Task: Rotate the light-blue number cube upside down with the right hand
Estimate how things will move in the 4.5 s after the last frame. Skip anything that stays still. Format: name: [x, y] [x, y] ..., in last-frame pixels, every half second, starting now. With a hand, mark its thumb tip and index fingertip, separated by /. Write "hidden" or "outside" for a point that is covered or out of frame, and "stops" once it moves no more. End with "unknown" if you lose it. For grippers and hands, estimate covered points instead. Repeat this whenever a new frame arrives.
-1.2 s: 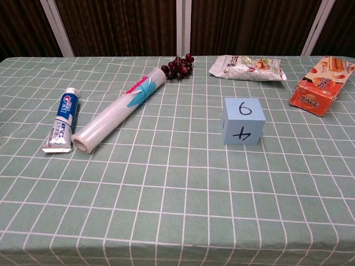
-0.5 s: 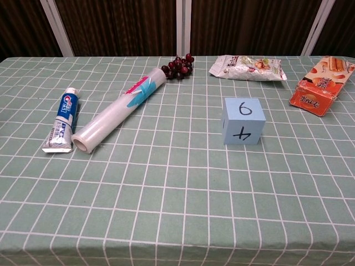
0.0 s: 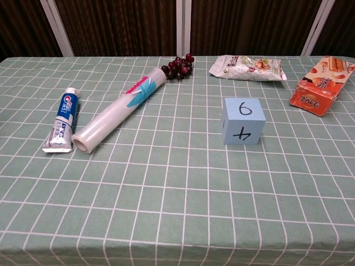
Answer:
light-blue number cube: [243, 121] [243, 121] [241, 121] [229, 122] [212, 120] [208, 116] [211, 106] [211, 103] stops
right robot hand: outside [354, 128]/[324, 109] [352, 138]/[273, 123] [328, 133]/[242, 127] [283, 124]/[207, 126] [260, 108]/[191, 117] [258, 92]/[195, 99] [253, 86]/[193, 93] [269, 66]/[208, 70] [298, 40]/[232, 40]

